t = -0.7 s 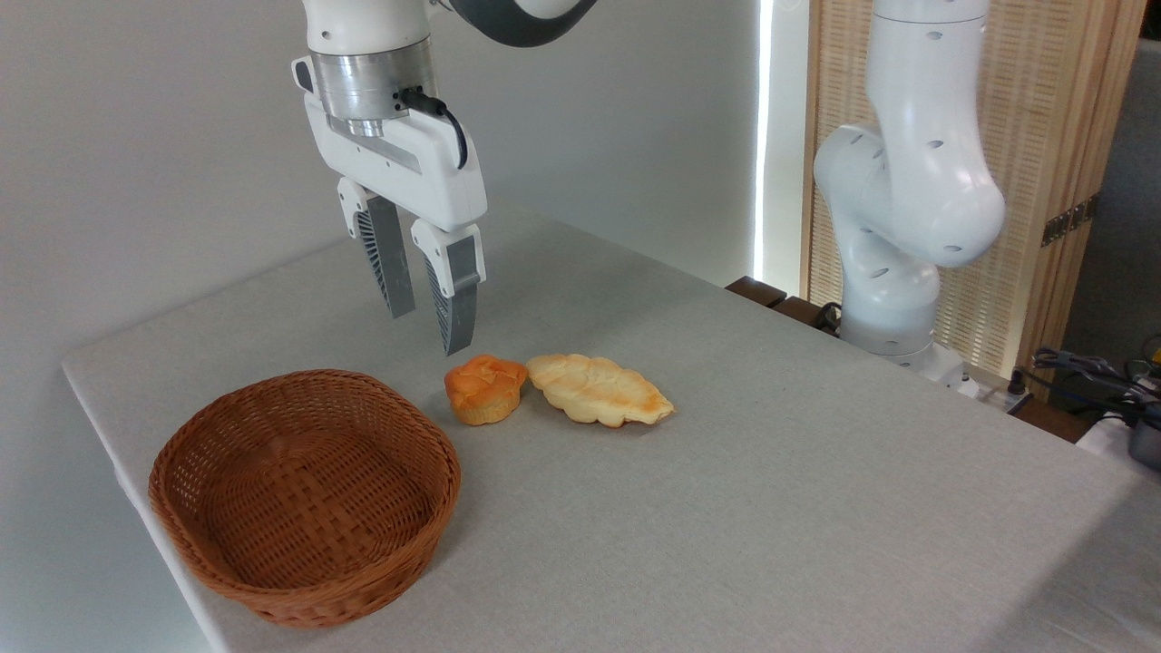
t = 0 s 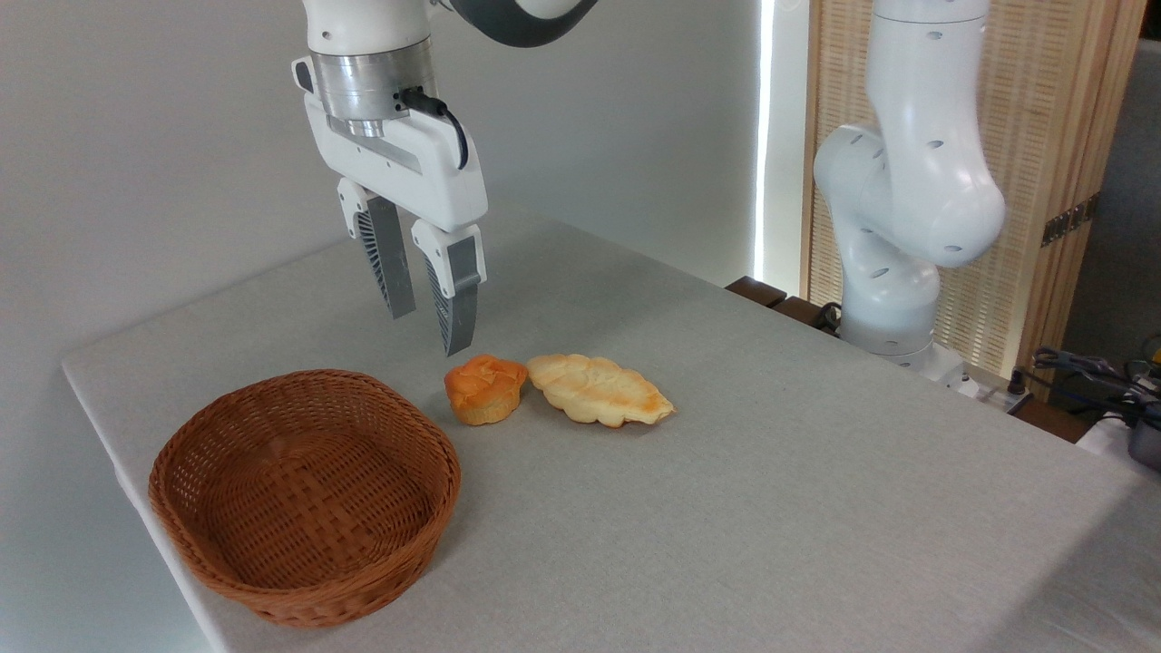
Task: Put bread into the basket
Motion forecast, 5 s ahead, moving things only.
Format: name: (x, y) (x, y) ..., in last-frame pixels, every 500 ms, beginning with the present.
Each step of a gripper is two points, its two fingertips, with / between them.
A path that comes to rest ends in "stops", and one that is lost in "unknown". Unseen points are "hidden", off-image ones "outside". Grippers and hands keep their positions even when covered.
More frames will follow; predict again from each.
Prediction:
orange muffin-shaped bread: (486, 390) (486, 390) (486, 390) (486, 390) (485, 389) (478, 382) (471, 378) (434, 350) (374, 365) (350, 411) (353, 449)
robot gripper: (403, 314)/(457, 350) (406, 315)/(459, 352) (423, 325)/(474, 363) (463, 351)/(508, 390) (465, 360)/(505, 401) (466, 376)/(497, 413) (465, 379)/(483, 404) (427, 350)/(442, 368) (361, 362)/(382, 386) (331, 375)/(359, 411) (327, 362)/(362, 410)

